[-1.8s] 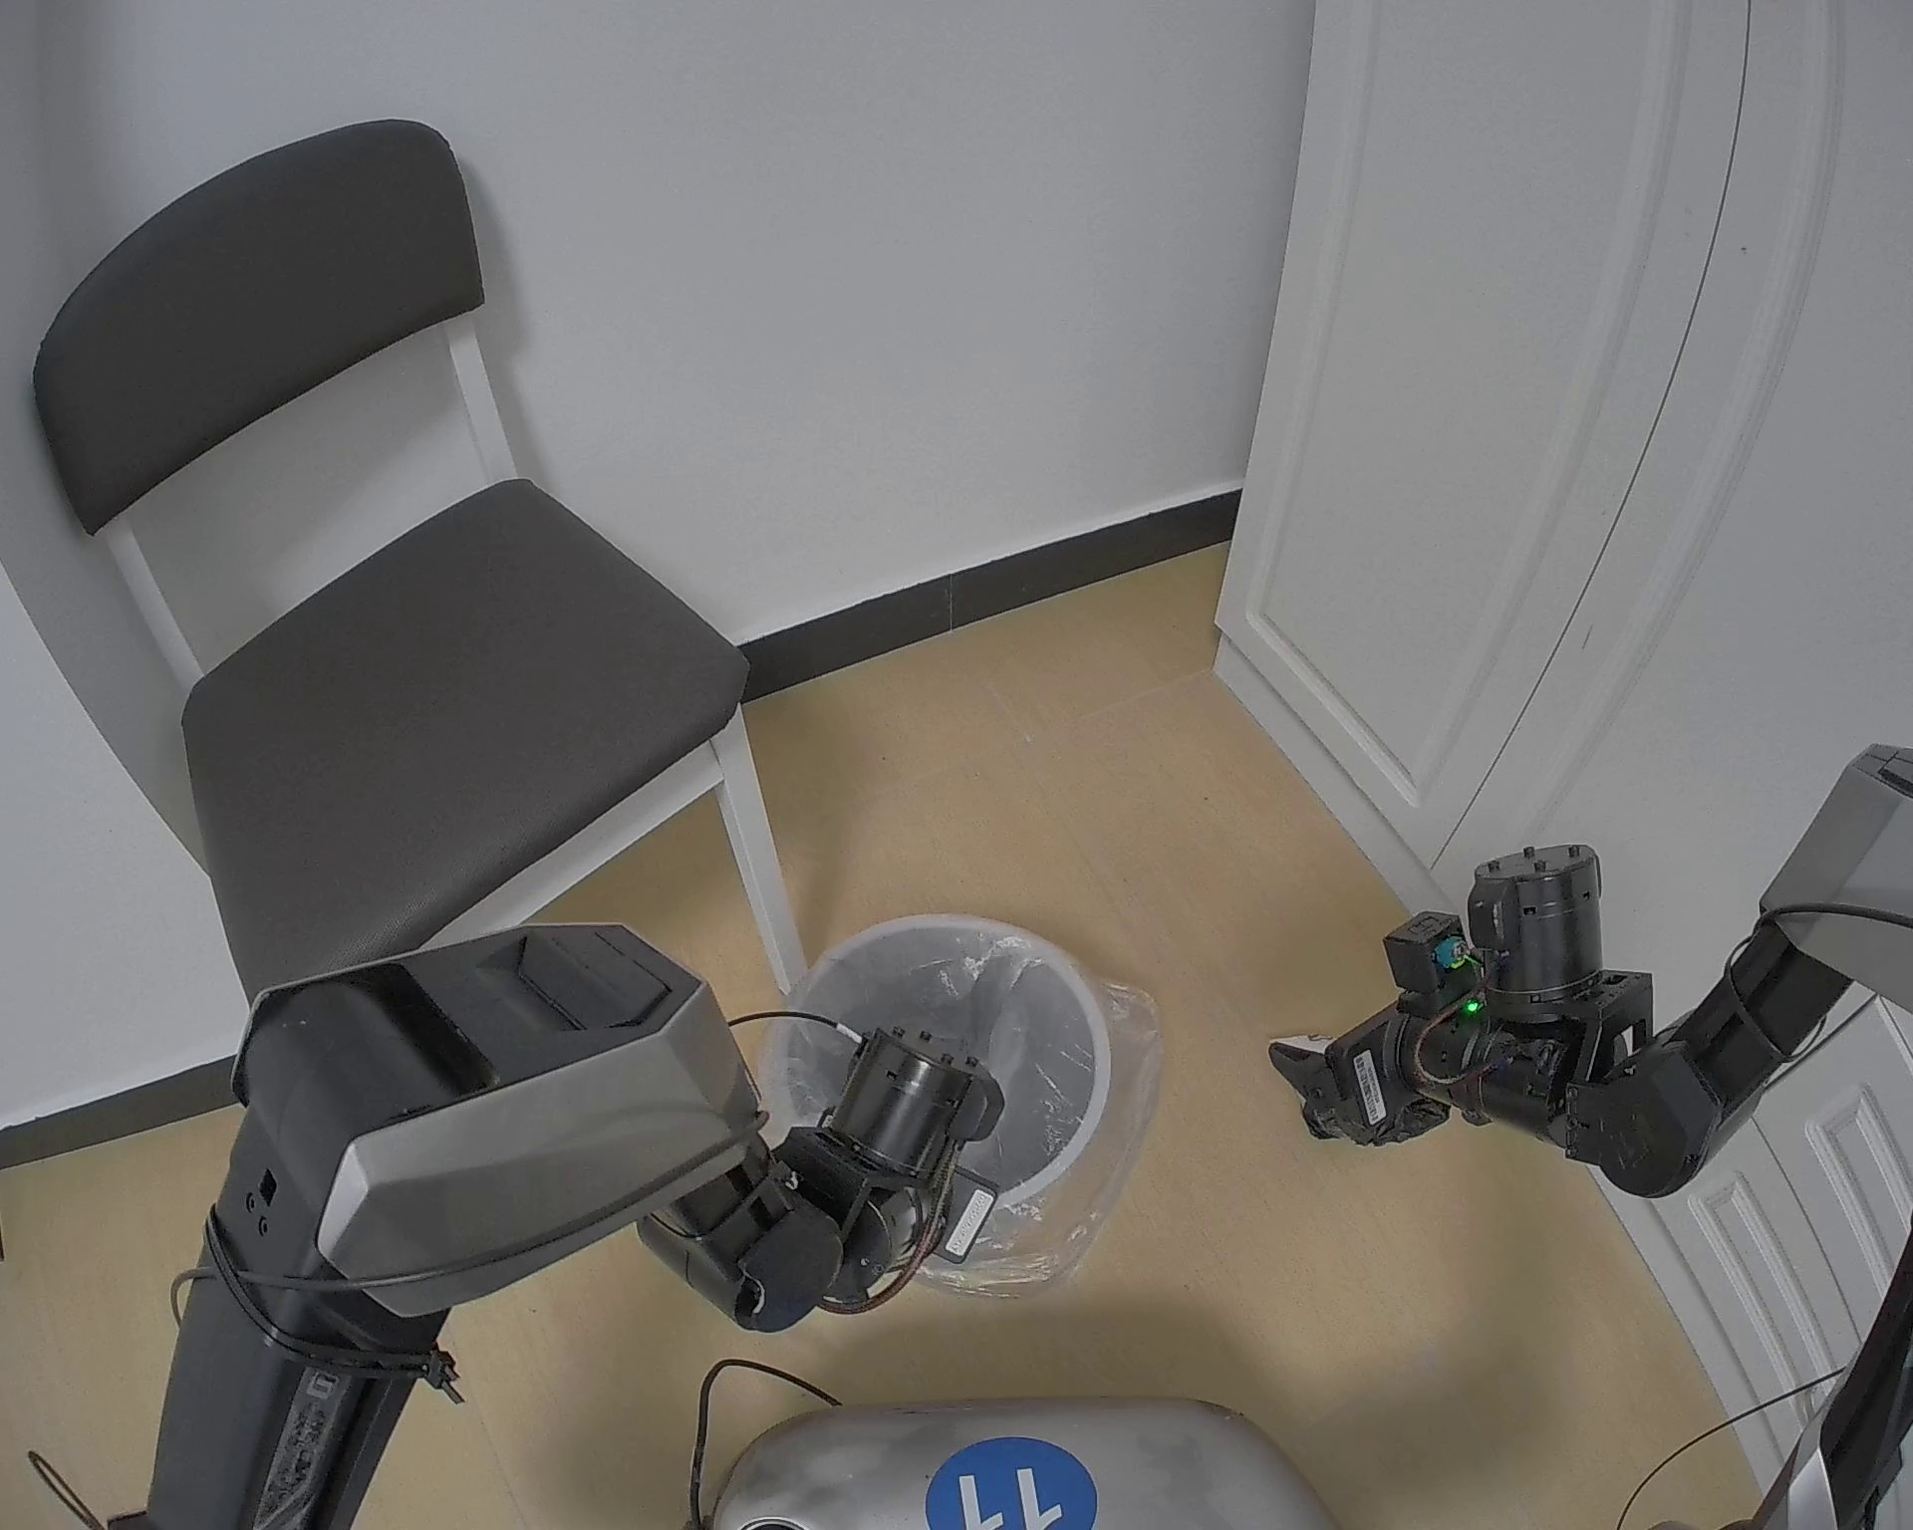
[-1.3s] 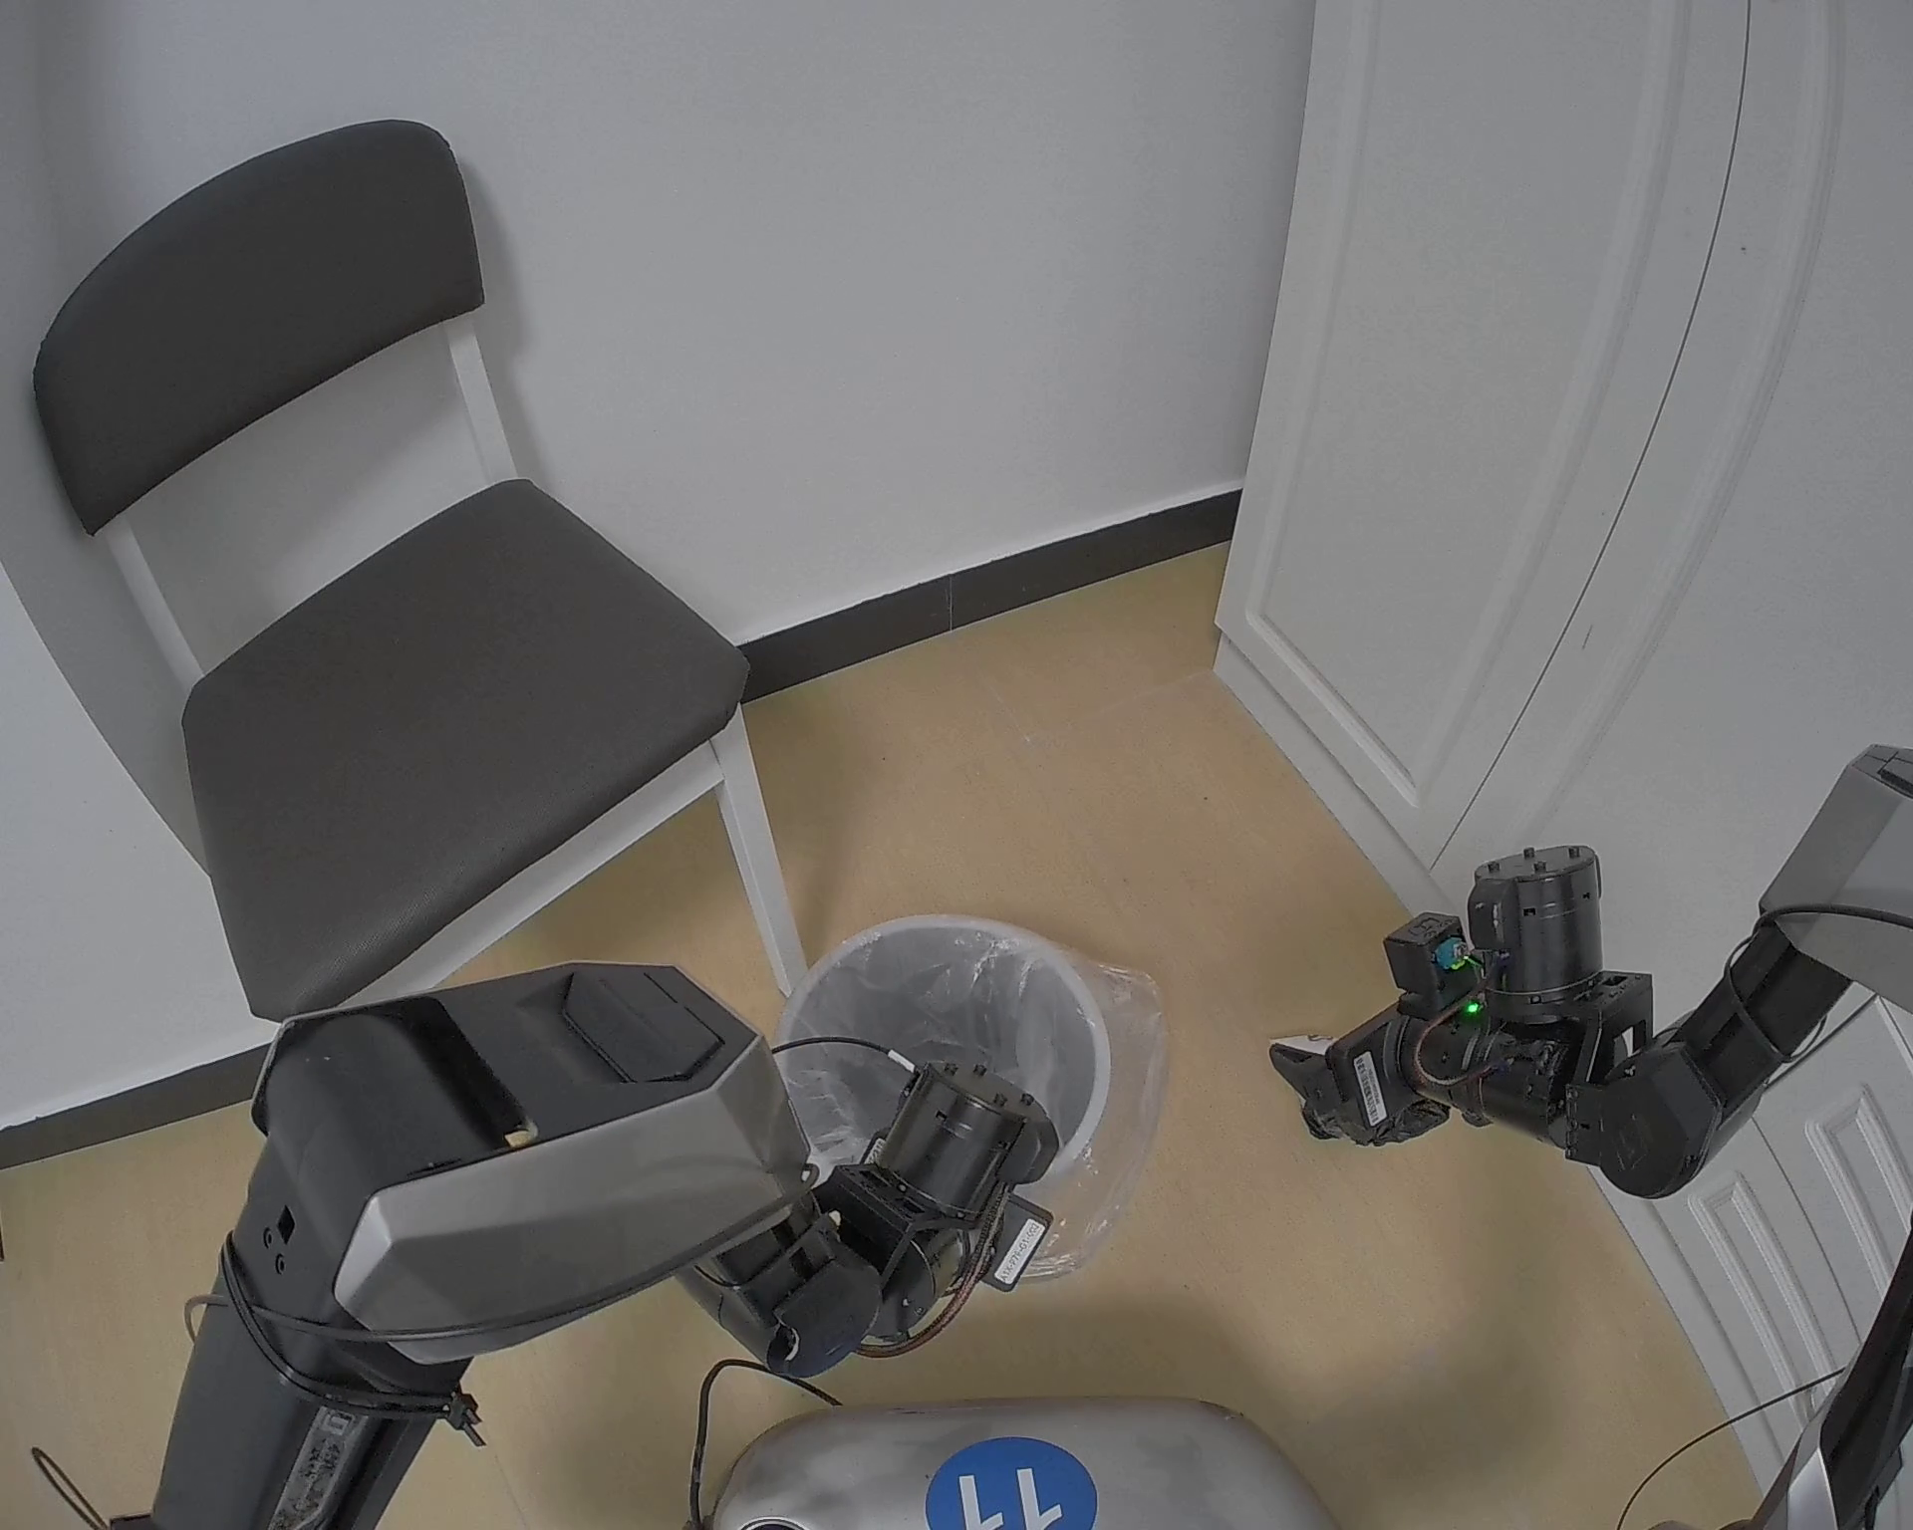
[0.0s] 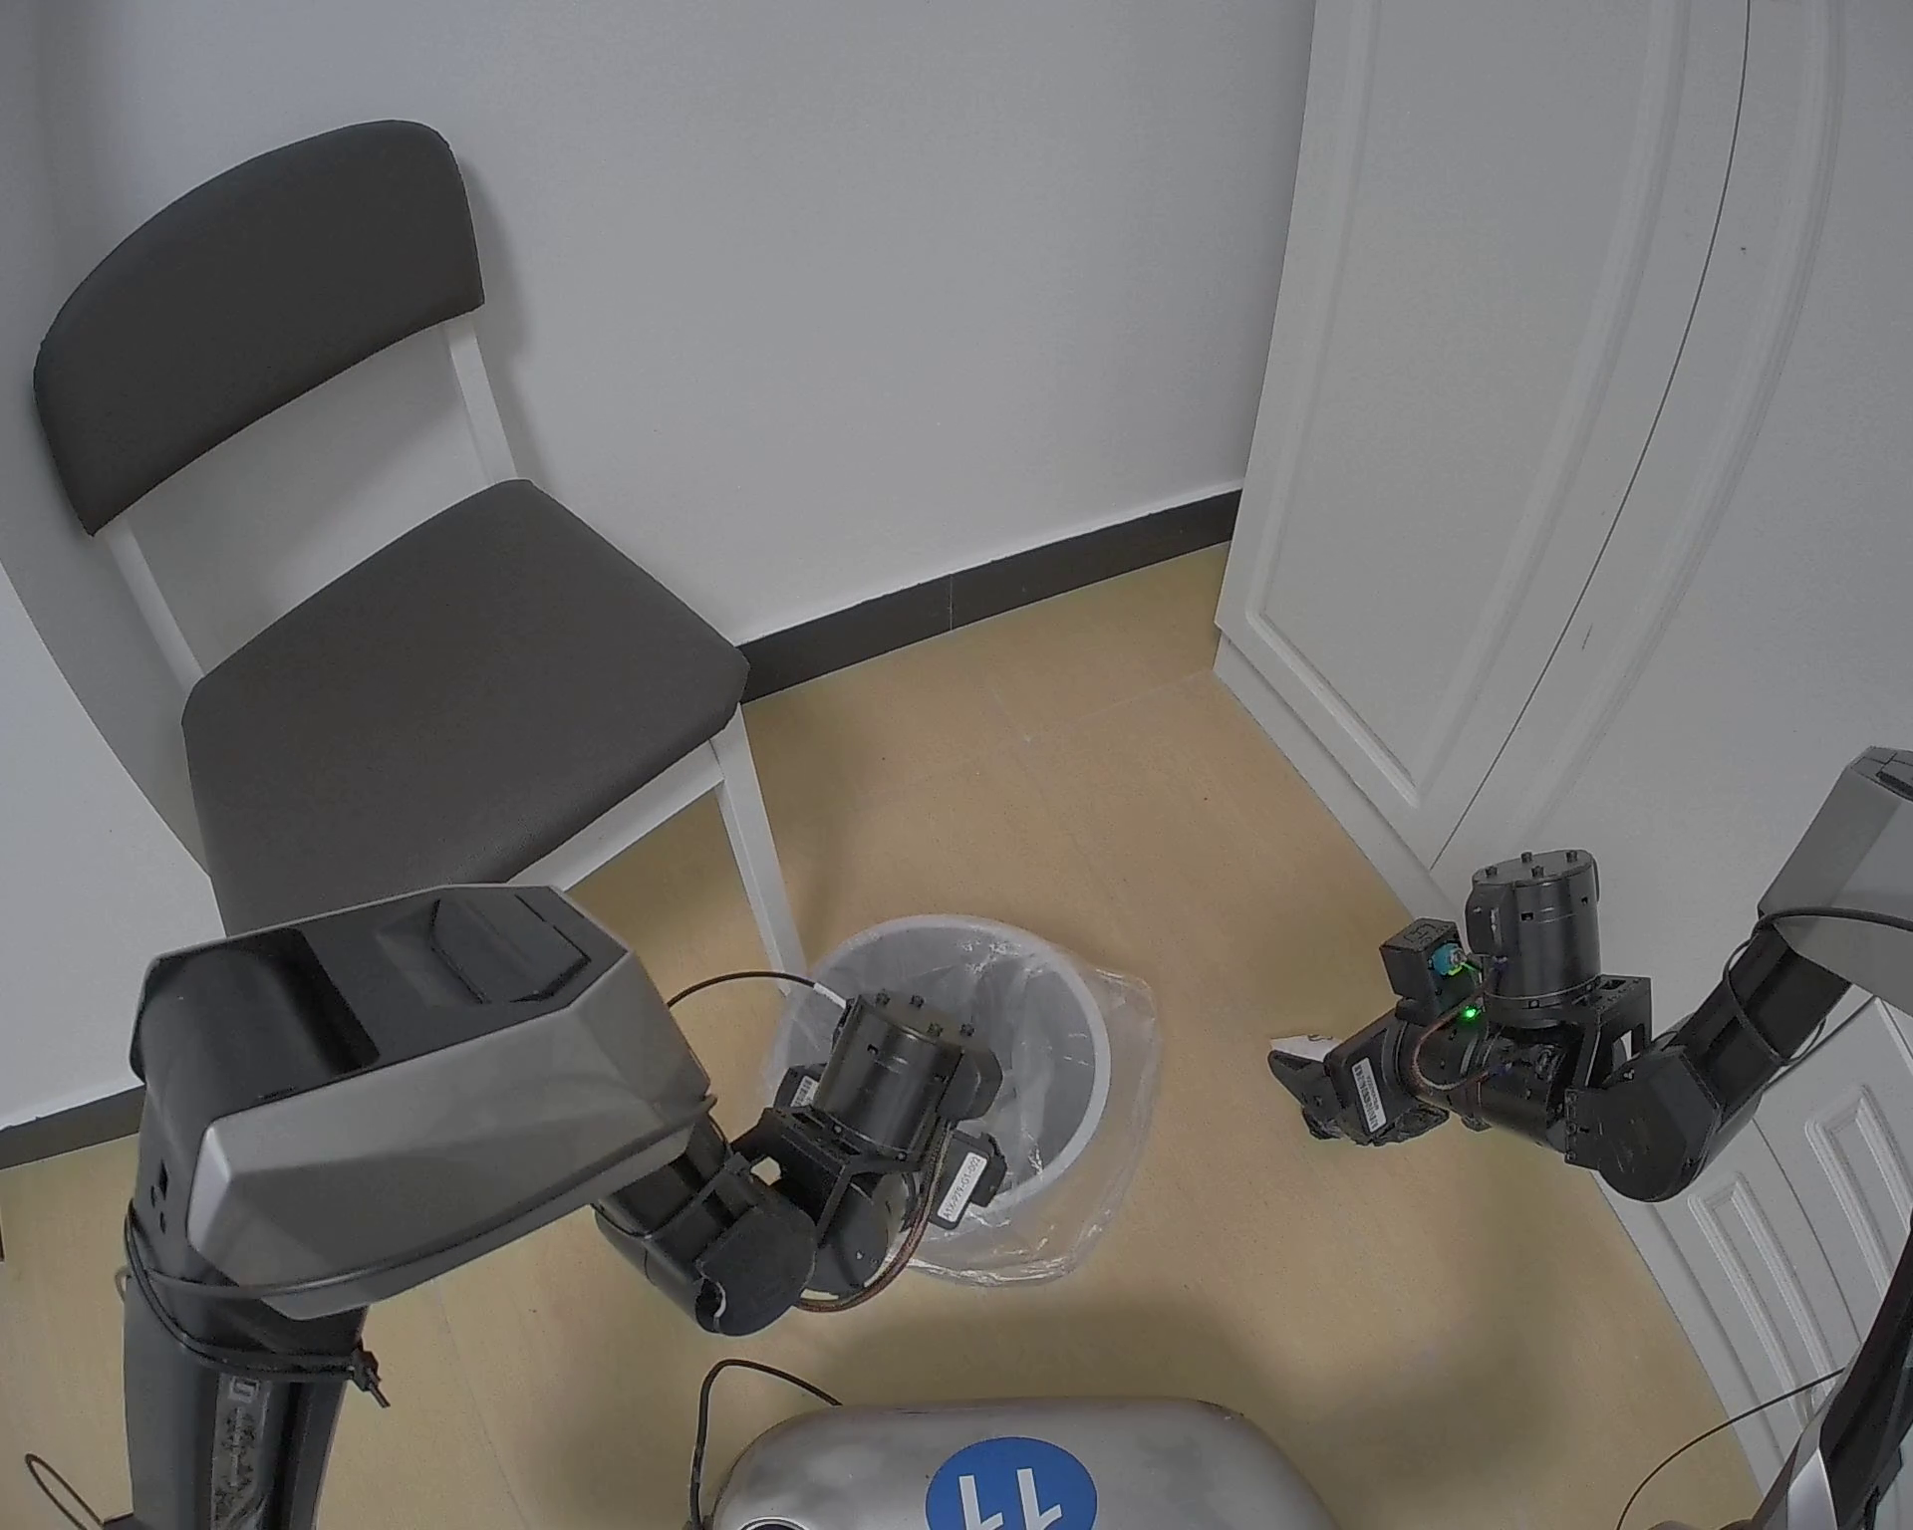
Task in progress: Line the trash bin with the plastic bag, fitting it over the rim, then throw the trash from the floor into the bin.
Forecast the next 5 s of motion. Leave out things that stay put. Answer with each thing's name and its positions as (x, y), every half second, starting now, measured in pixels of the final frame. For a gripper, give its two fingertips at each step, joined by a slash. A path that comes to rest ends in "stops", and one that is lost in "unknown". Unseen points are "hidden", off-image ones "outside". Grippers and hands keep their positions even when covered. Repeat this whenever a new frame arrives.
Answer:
robot's left gripper: (836, 1072)/(976, 1137) (768, 1065)/(889, 1135) (811, 1027)/(931, 1099) (919, 1020)/(1031, 1102) (966, 1034)/(1076, 1117) (922, 1011)/(1032, 1091) (917, 968)/(1023, 1048) (973, 971)/(1079, 1050) (858, 994)/(972, 1063) (773, 1020)/(894, 1080) (759, 1083)/(878, 1152)

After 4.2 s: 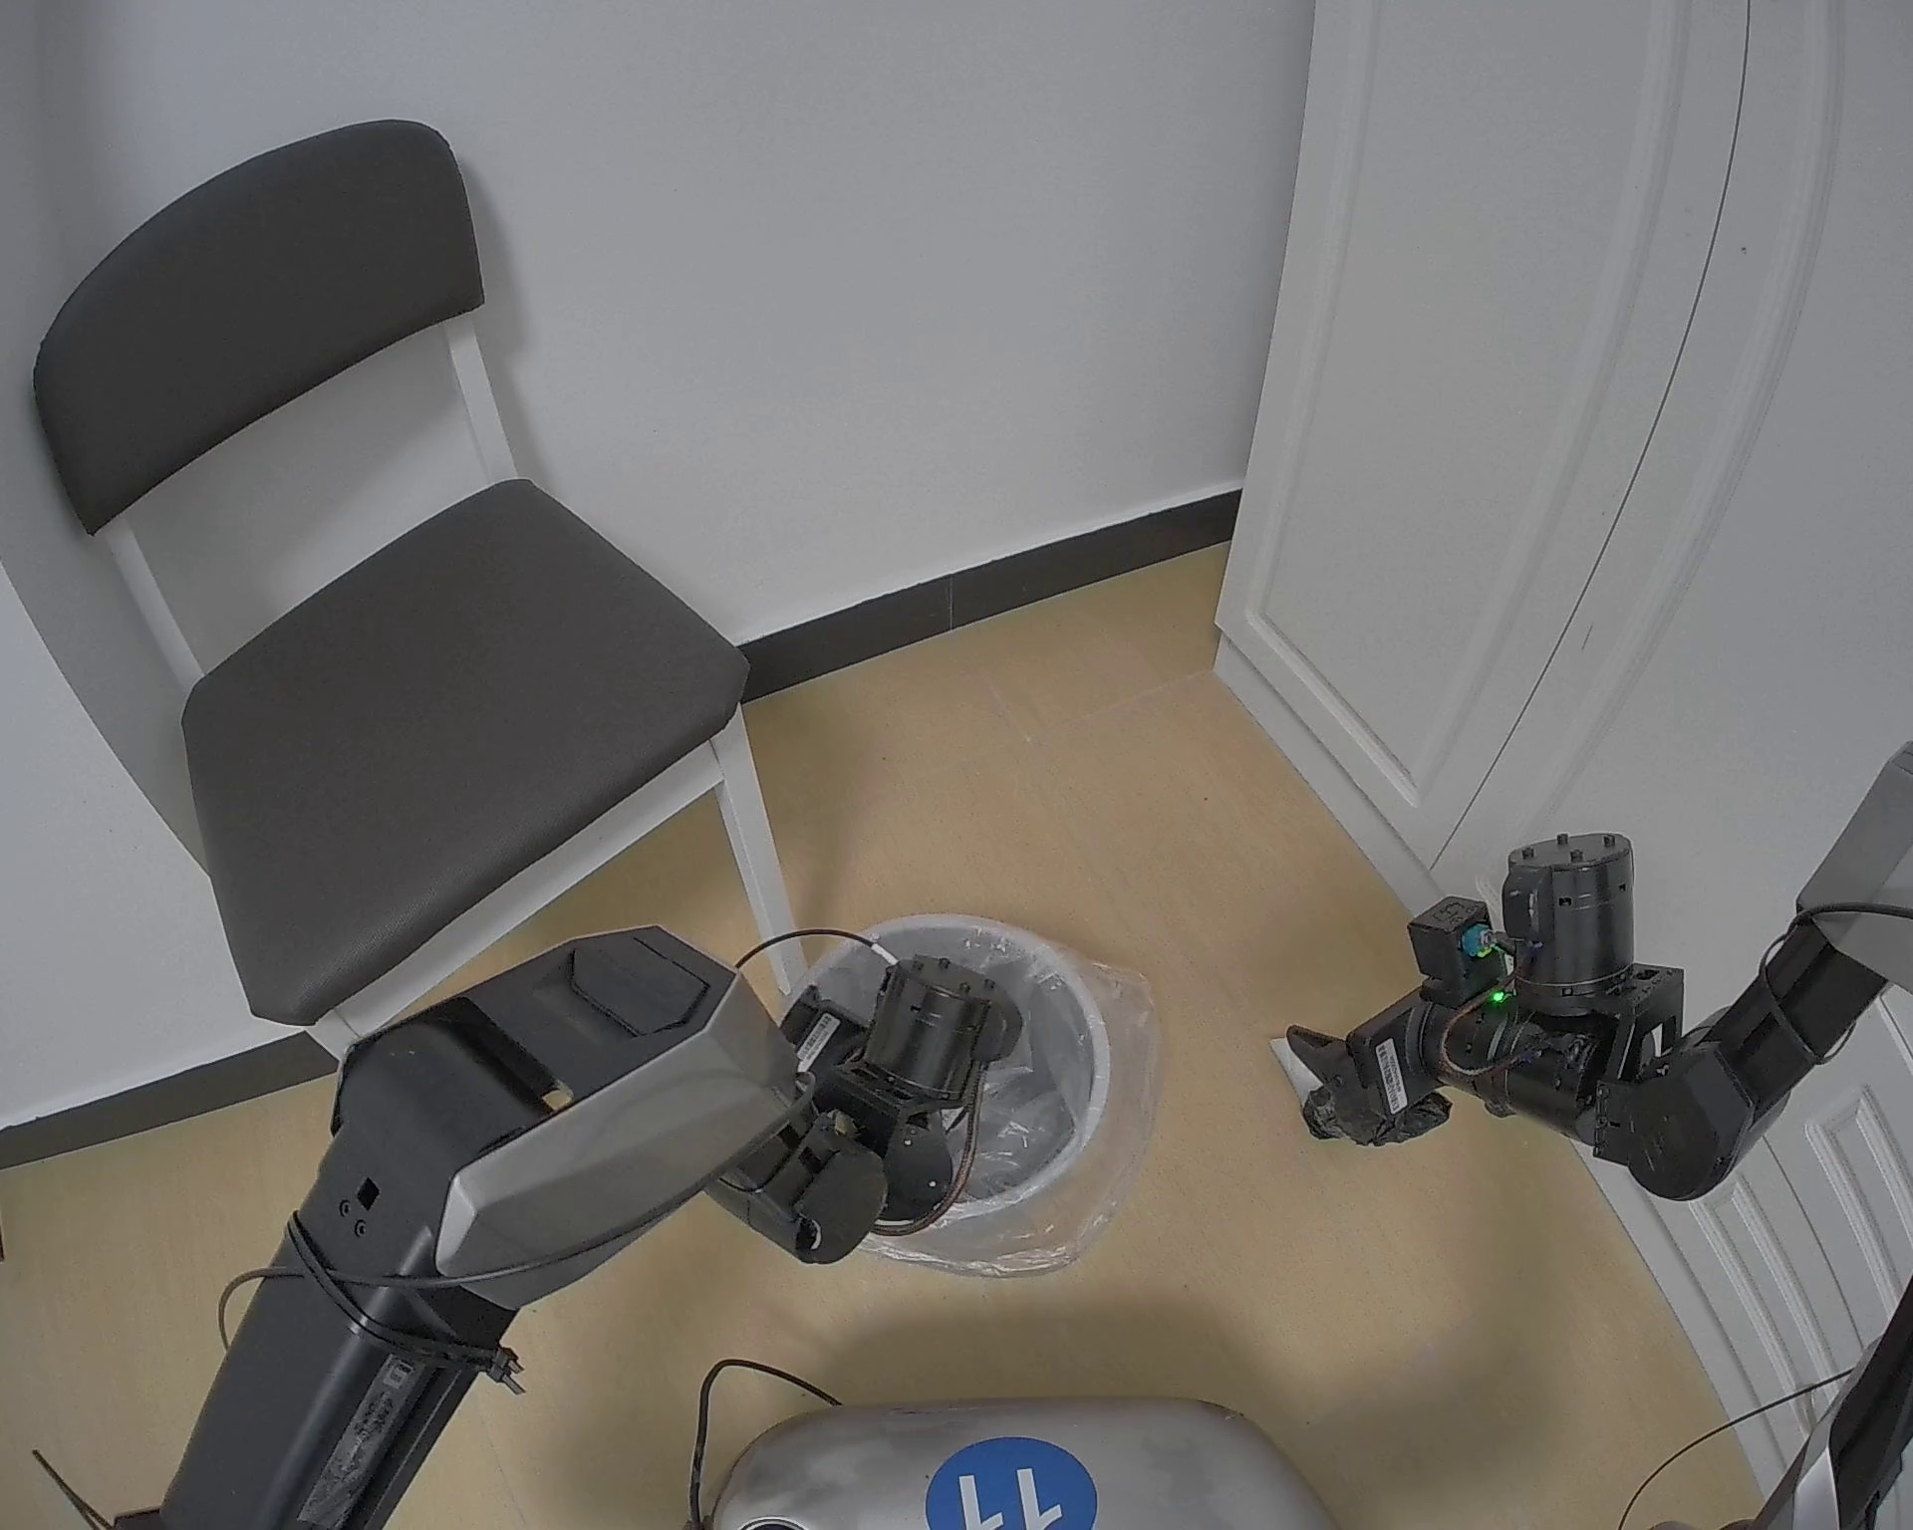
robot's left gripper: (816, 998)/(933, 1063) (763, 1053)/(883, 1114) (759, 1074)/(880, 1141) (714, 1000)/(861, 1061) (624, 919)/(827, 983) (499, 891)/(716, 932) (412, 906)/(622, 943) (362, 937)/(562, 969) (363, 939)/(563, 973) (385, 963)/(585, 1003) (391, 978)/(590, 1021)
robot's right gripper: (1298, 1031)/(1421, 951) (1298, 1032)/(1422, 951) (1297, 1036)/(1421, 953) (1314, 996)/(1439, 910) (1403, 958)/(1529, 876) (1399, 955)/(1526, 914) (1387, 1024)/(1499, 1007) (1367, 1088)/(1470, 1080) (1352, 1036)/(1450, 1048) (1333, 1044)/(1431, 1058) (1330, 1068)/(1430, 1080)

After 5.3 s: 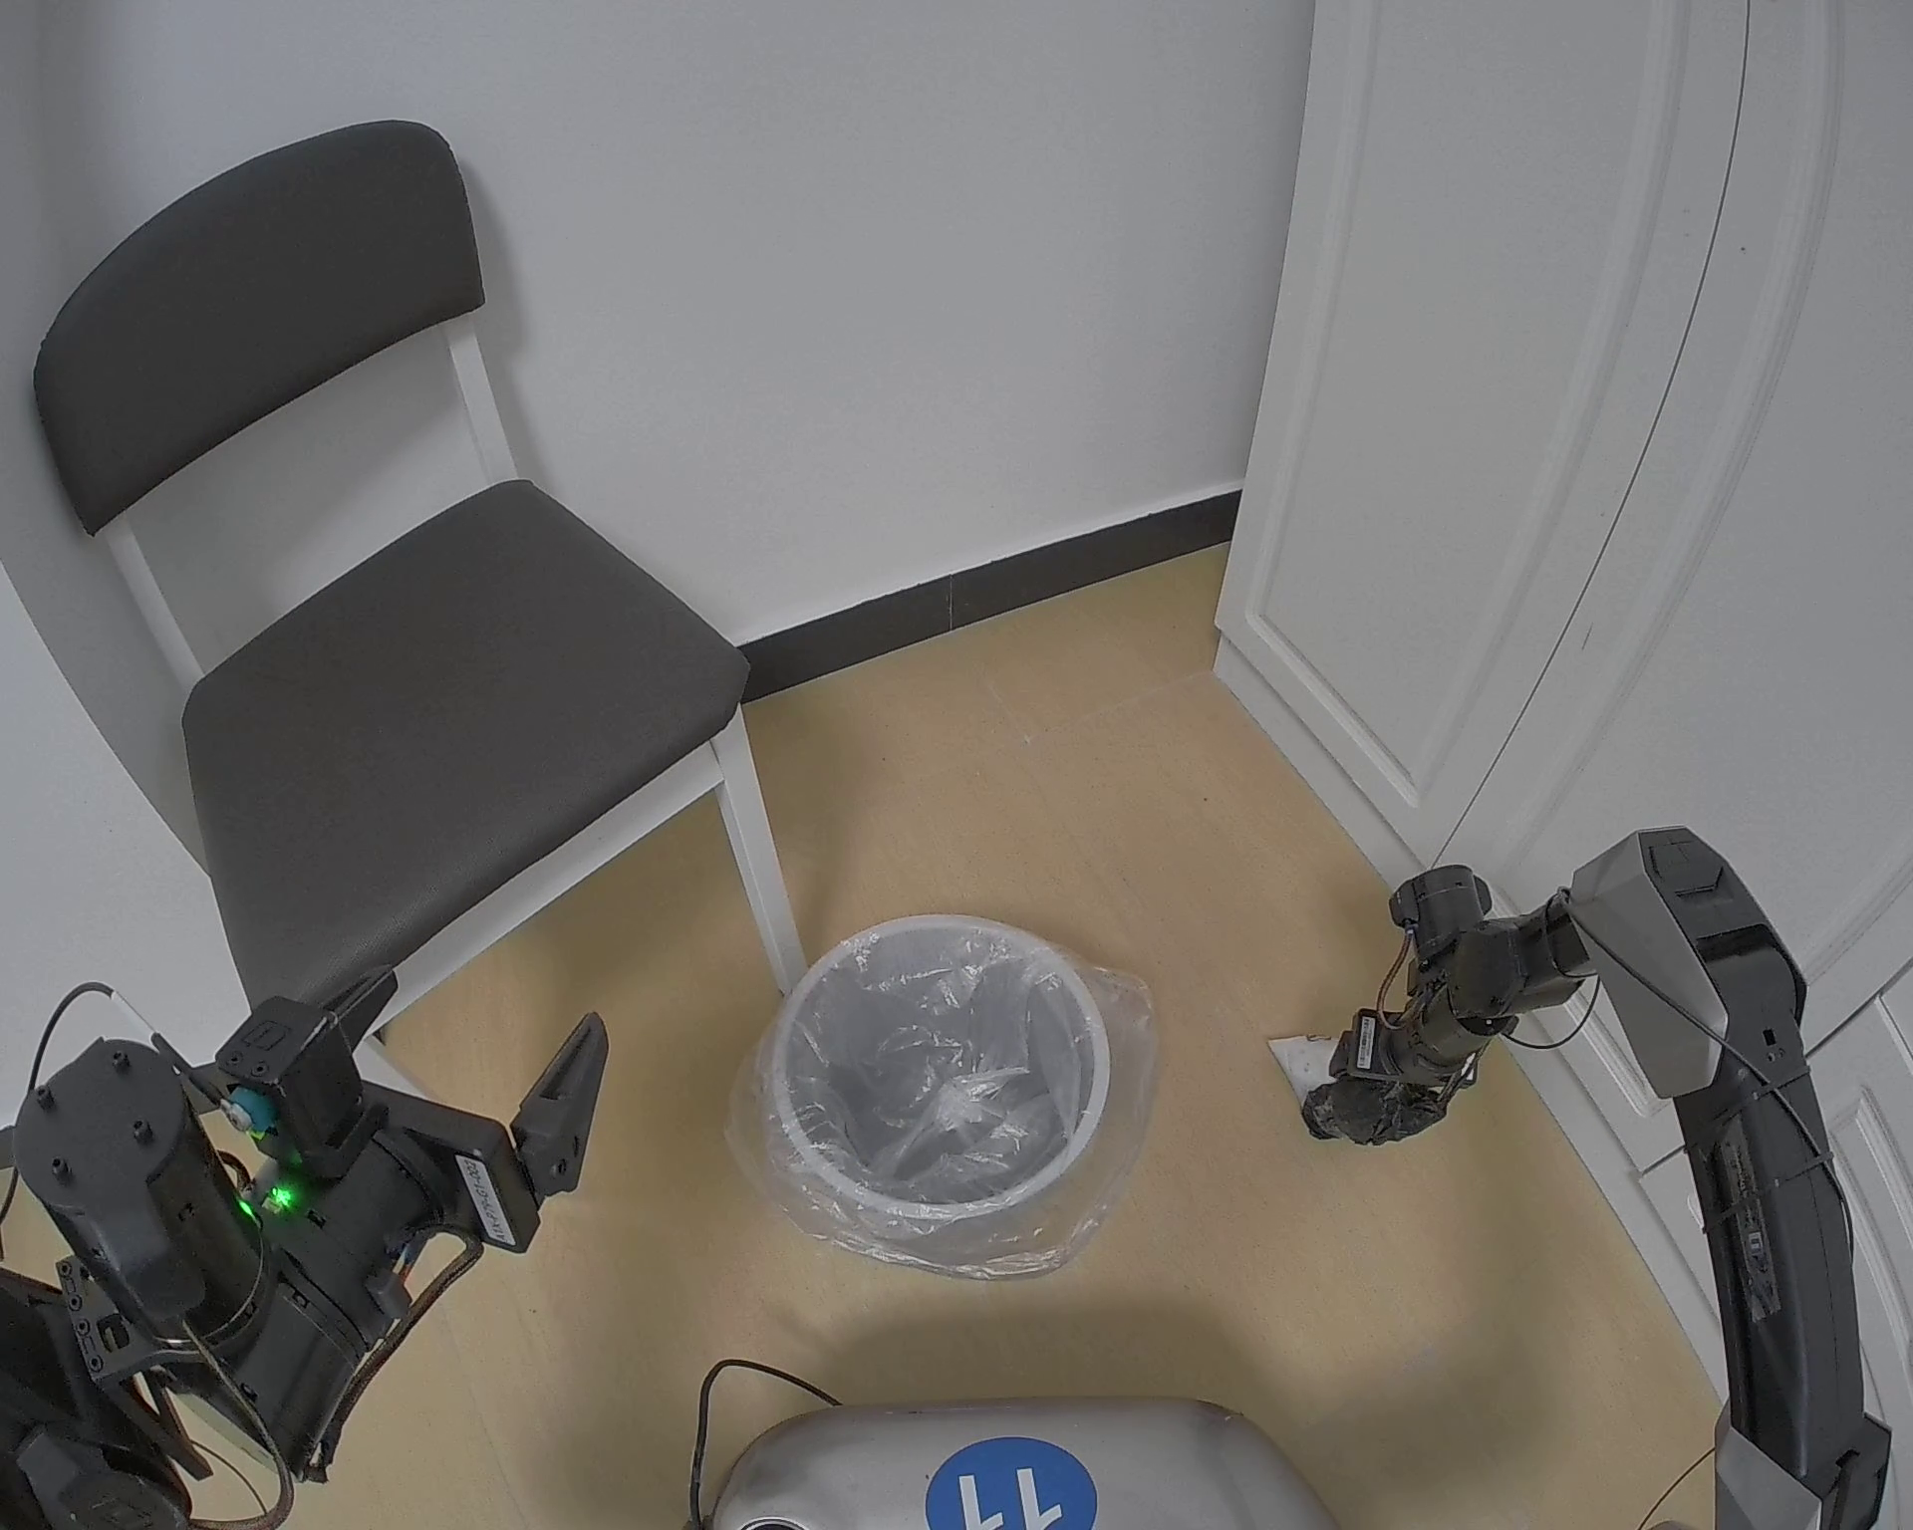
crumpled black plastic: (1378, 1091) (1368, 1089) (1357, 1067) (1343, 965) (1285, 884) (1084, 919) (984, 988) (954, 1056) (939, 1069) (939, 1056) (943, 1048)
white wrapper: (1321, 1070) (1318, 1068) (1312, 1047) (1294, 943) (1209, 862) (977, 911) (882, 979) (866, 1049) (860, 1064) (870, 1047) (873, 1039)
robot's left gripper: (391, 981)/(590, 1025) (403, 991)/(603, 1036) (413, 988)/(613, 1031) (390, 940)/(591, 971) (360, 900)/(572, 955) (310, 893)/(513, 946) (169, 915)/(344, 941) (151, 918)/(320, 932) (169, 923)/(340, 939) (163, 910)/(335, 927) (155, 906)/(327, 924)
robot's right gripper: (1338, 1070)/(1422, 1080) (1374, 1073)/(1380, 1074) (1359, 1045)/(1365, 1047) (1359, 921)/(1366, 924) (1314, 825)/(1322, 828) (1086, 861)/(1097, 860) (983, 963)/(994, 961) (946, 1065)/(955, 1063) (939, 1053)/(948, 1053) (936, 1028)/(946, 1028) (952, 1034)/(961, 1033)

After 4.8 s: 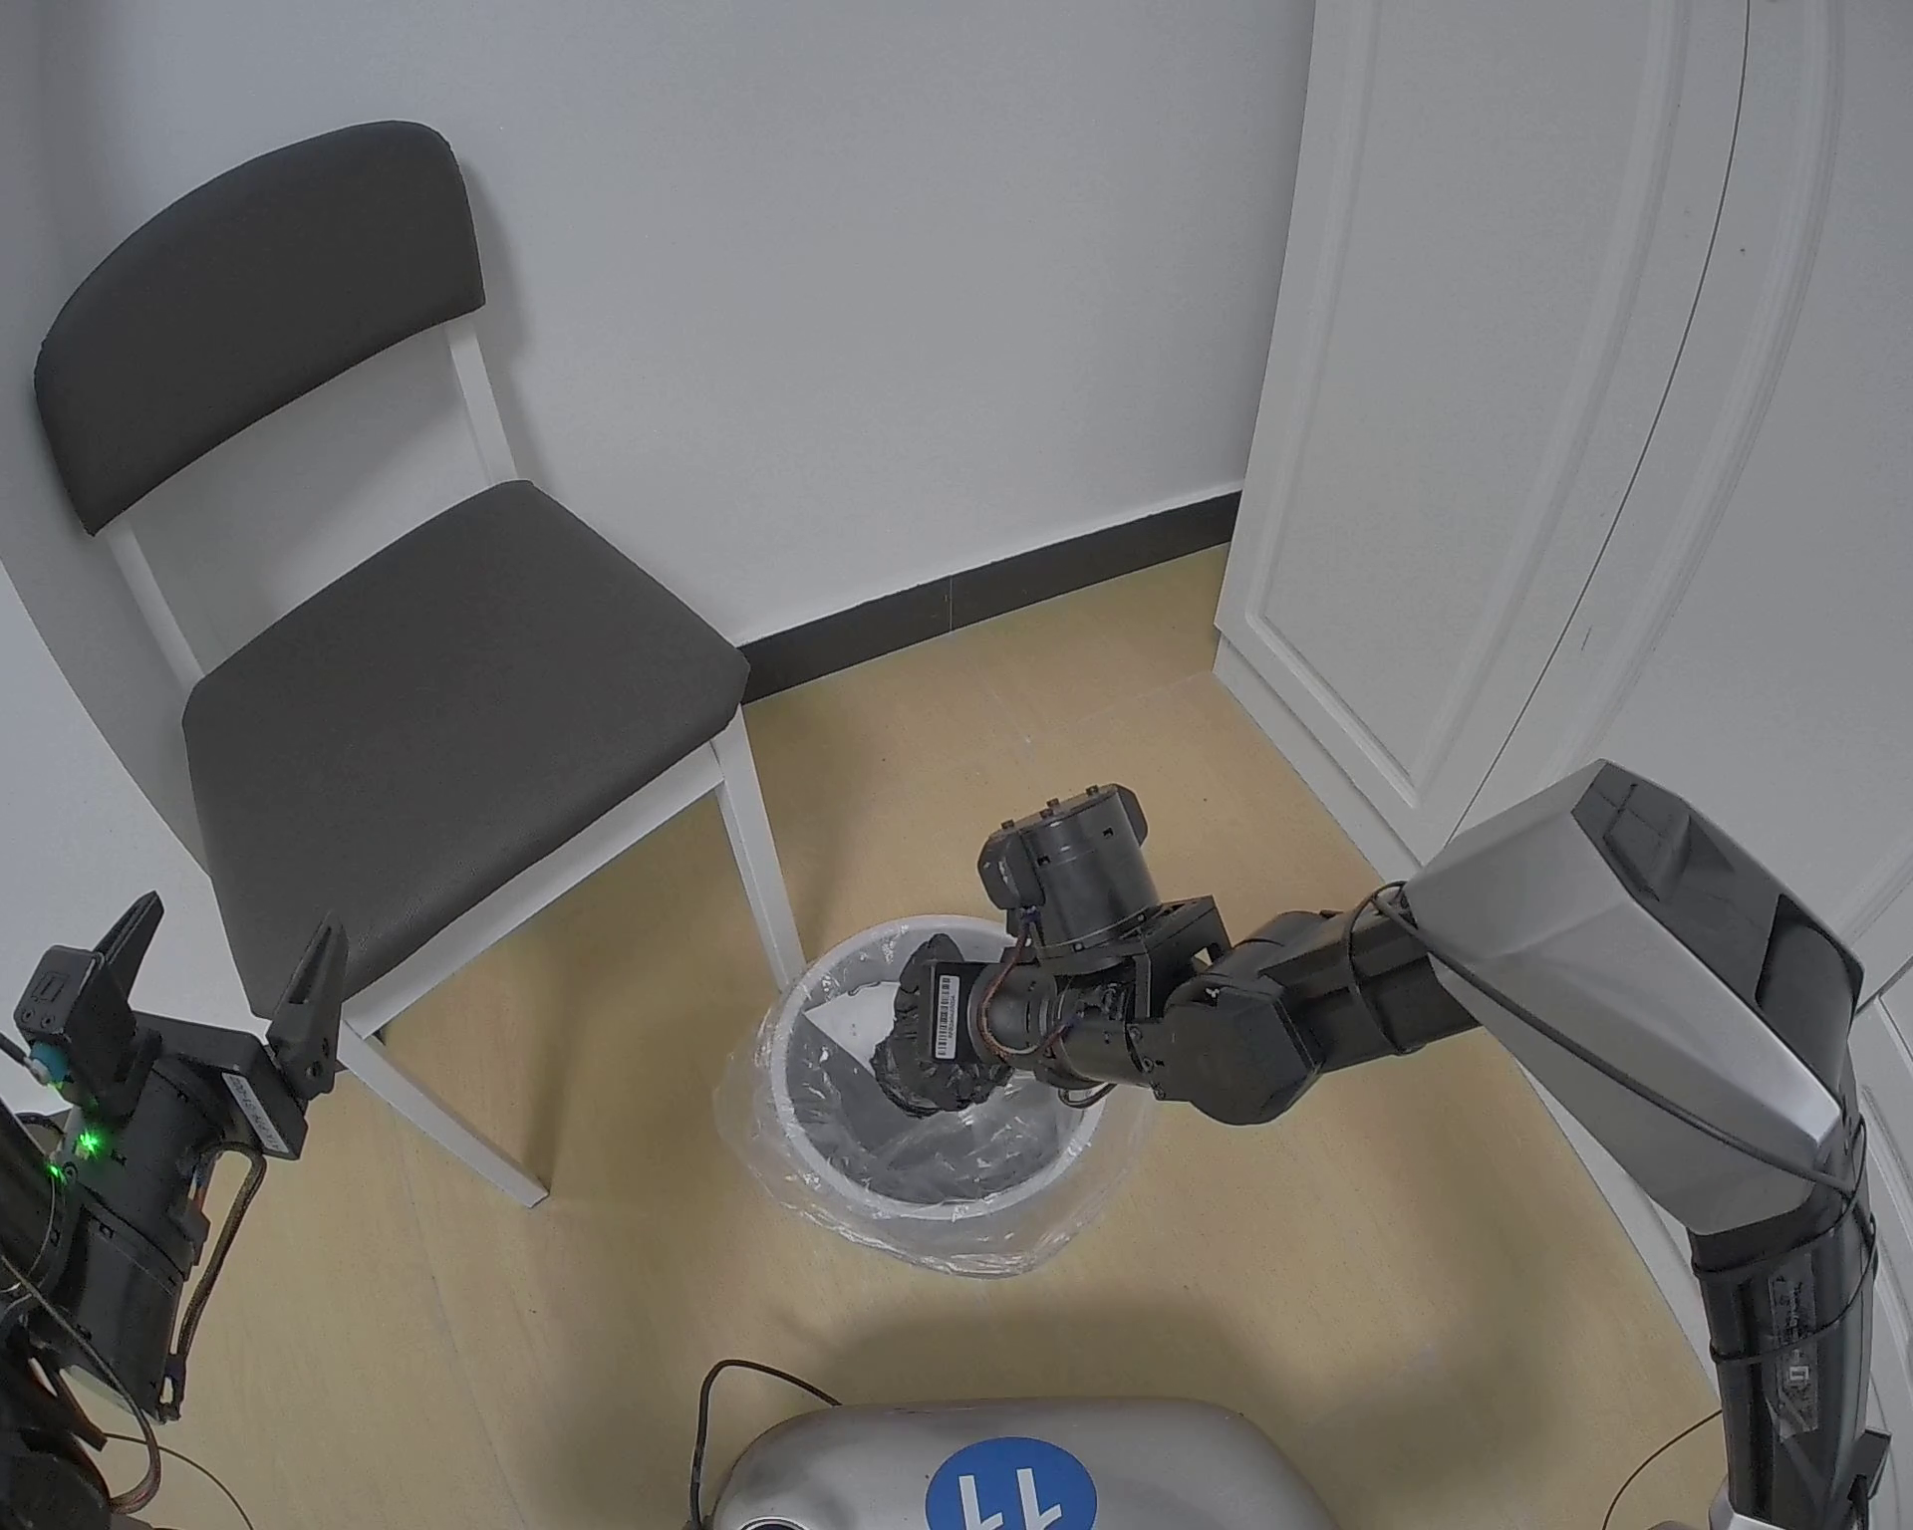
crumpled black plastic: (942, 1031) (944, 1073) (941, 1088) (936, 1095) (933, 1112) (942, 1127) (942, 1094) (936, 1097) (951, 1138) stops
white wrapper: (870, 1025) (877, 1060) (880, 1070) (881, 1074) (882, 1079) (885, 1082) (888, 1064) (885, 1067) (912, 1079) stops
robot's right gripper: (942, 1008)/(951, 1008) (945, 1057)/(953, 1057) (933, 1042)/(941, 1043) (921, 1028)/(929, 1031) (930, 1081)/(938, 1084) (940, 1108)/(948, 1110) (931, 1056)/(940, 1058) (926, 1058)/(934, 1060) (853, 1022)/(983, 1067) (872, 994)/(1009, 1038) (905, 986)/(1051, 1011)

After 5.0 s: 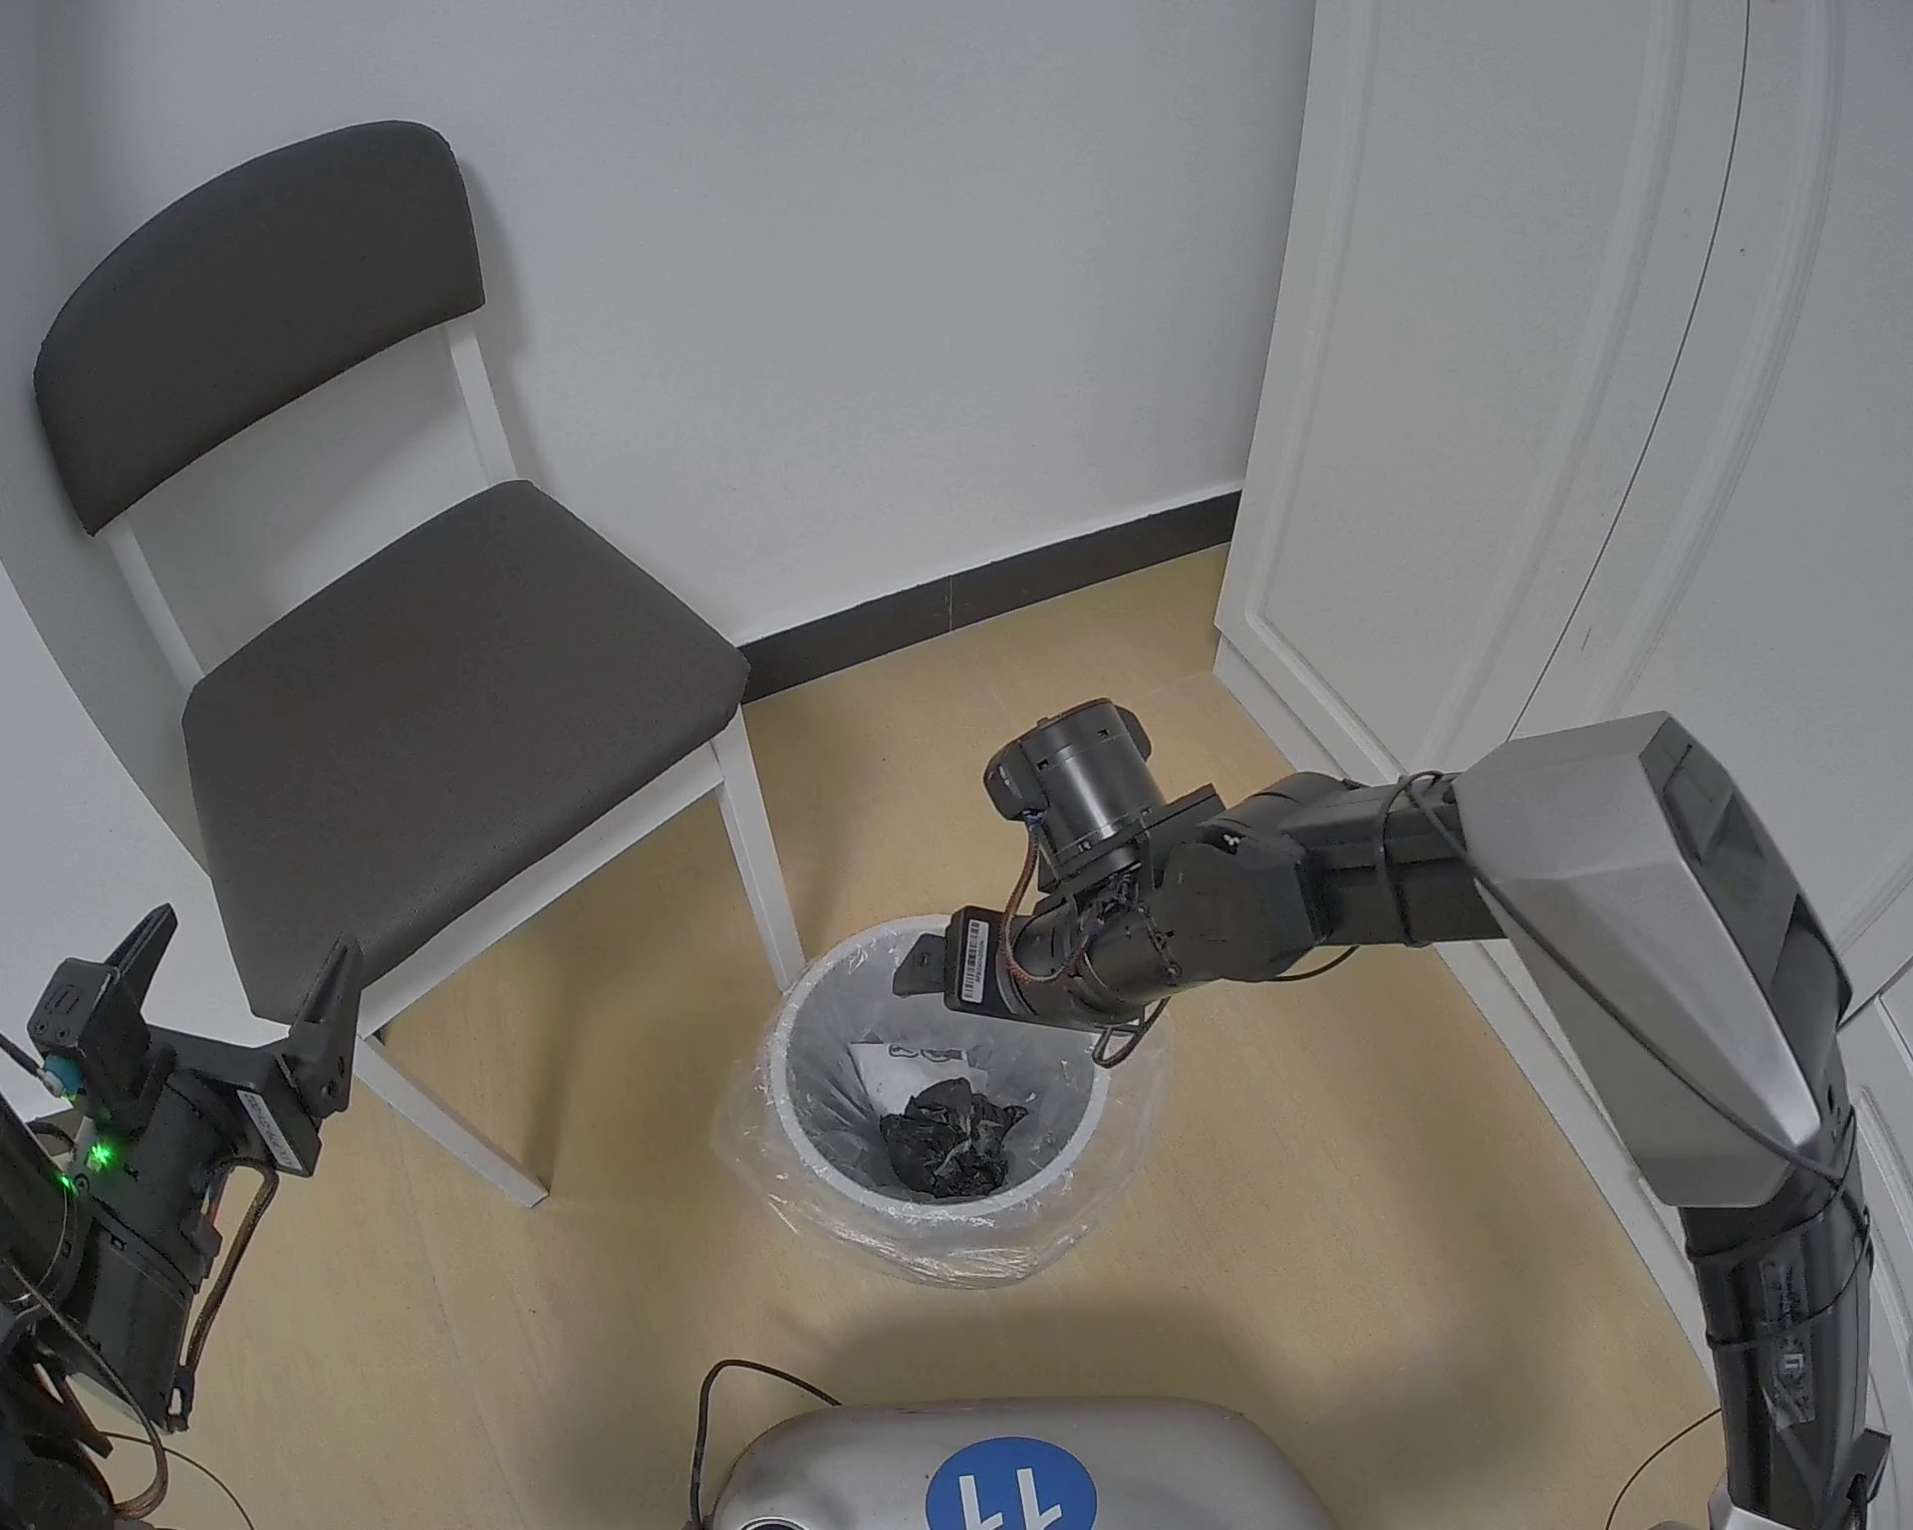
robot's left gripper: (171, 919)/(346, 943) (233, 946)/(417, 989) (189, 935)/(363, 959) (133, 889)/(293, 895) outside/(92, 708) outside outside outside outside/(0, 1179) (45, 1262)/(173, 1313) (85, 1281)/(223, 1355)
robot's right gripper: (905, 986)/(1051, 1011) (1028, 936)/(1191, 934) (1221, 865)/(1382, 838) (1581, 789)/(1710, 787) (1809, 717)/(1904, 761) outside outside outside outside outside (1886, 1195)/outside

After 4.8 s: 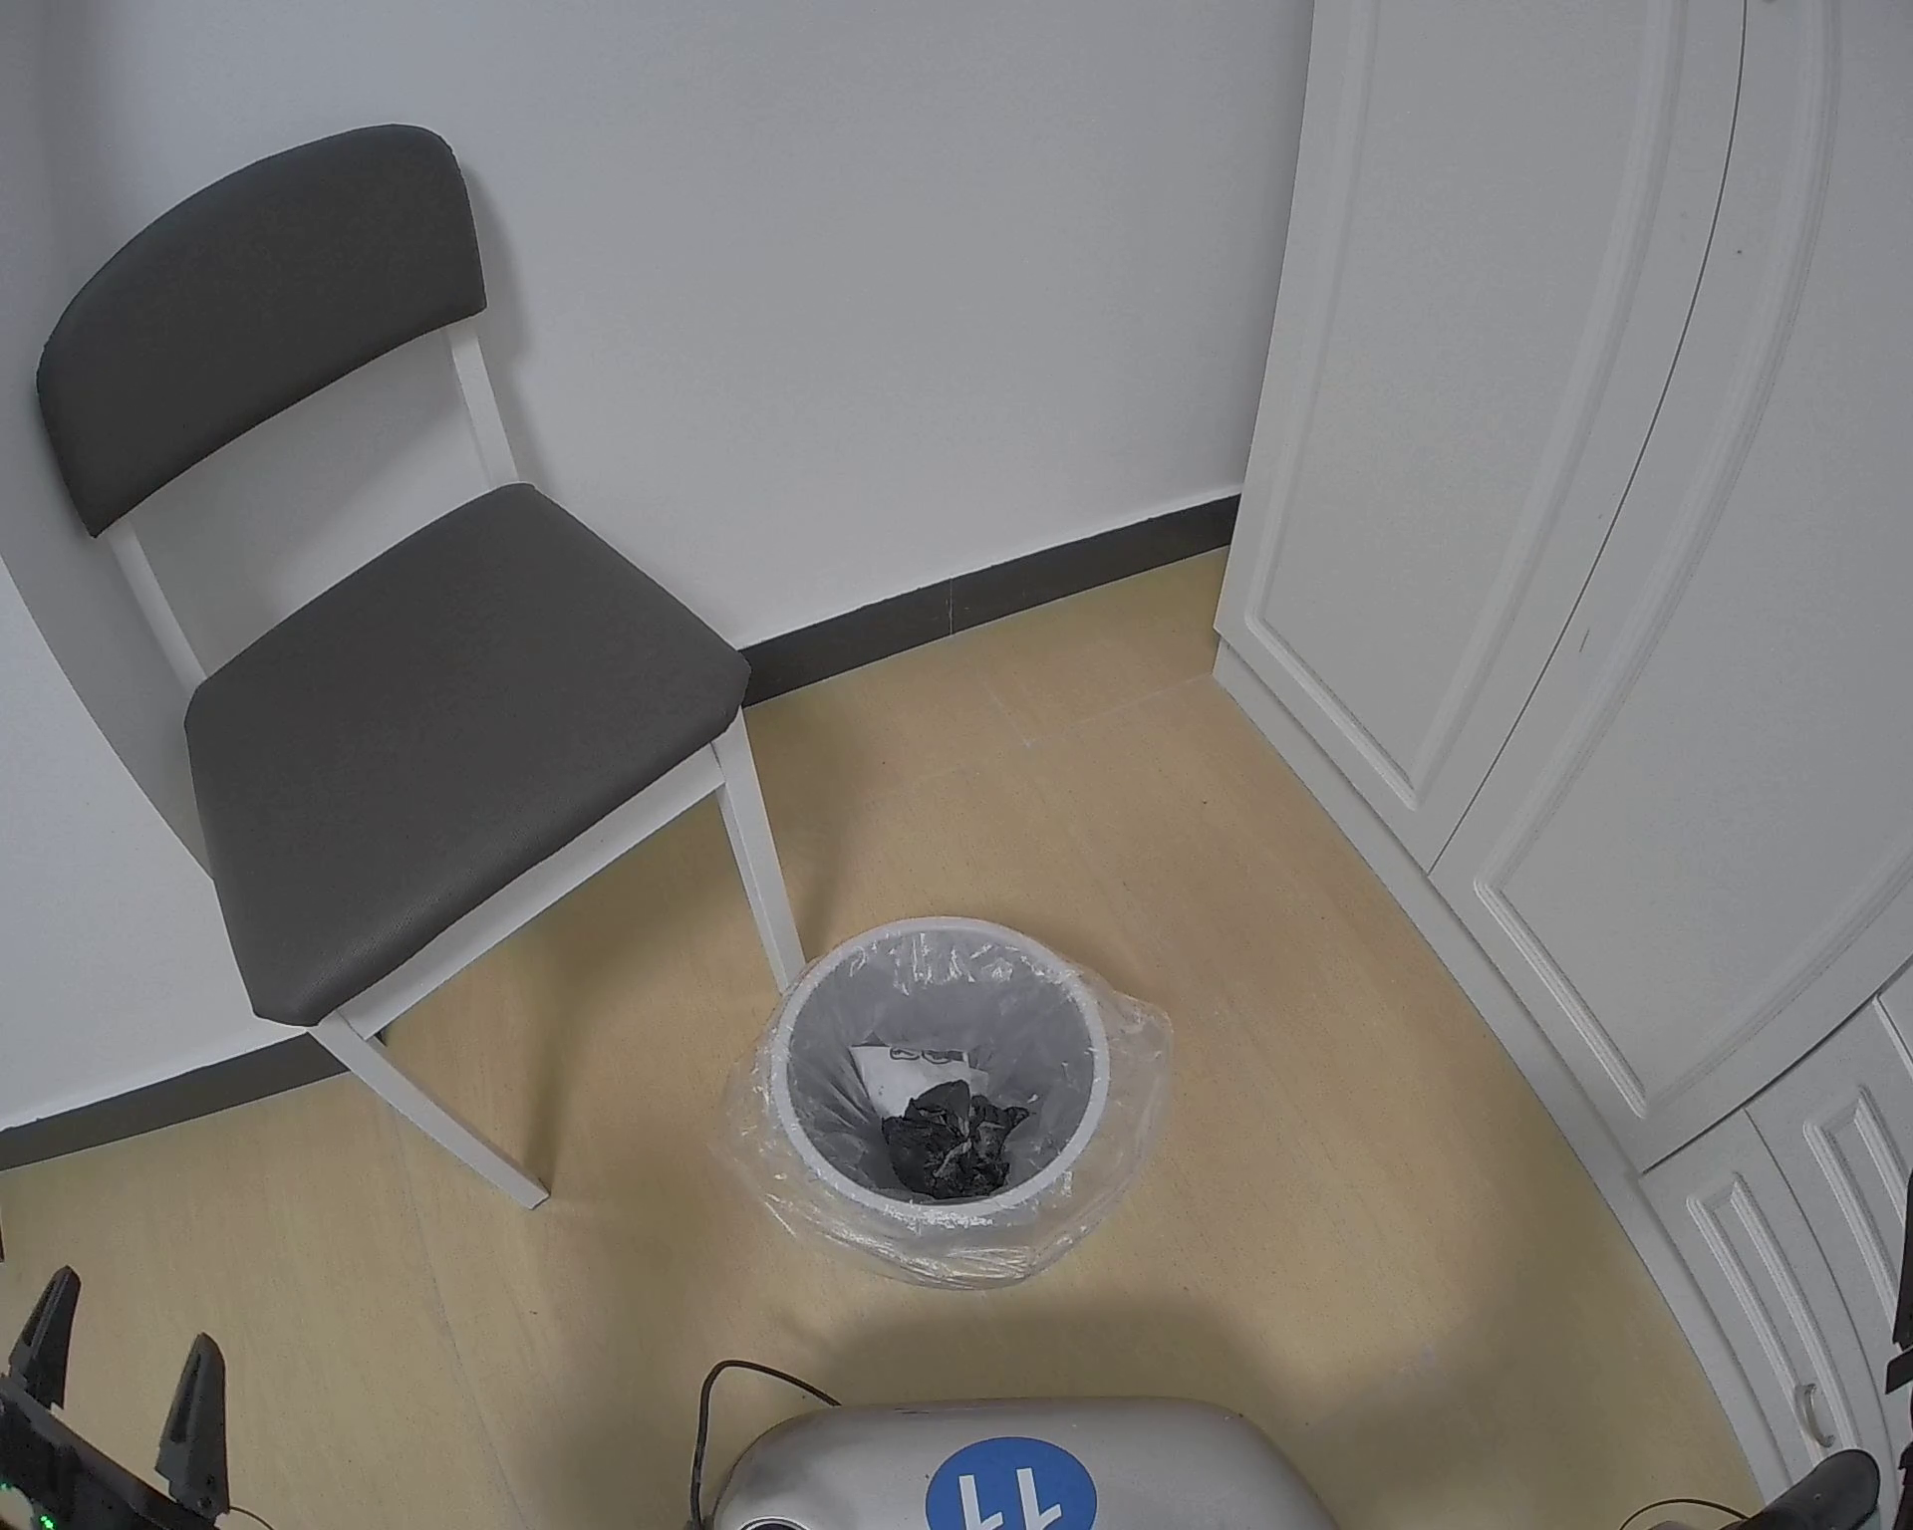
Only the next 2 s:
robot's right gripper: outside (1832, 1250)/outside (1794, 1289)/(1909, 1200) (1818, 1263)/(1910, 1215) (1777, 1307)/(1880, 1238)

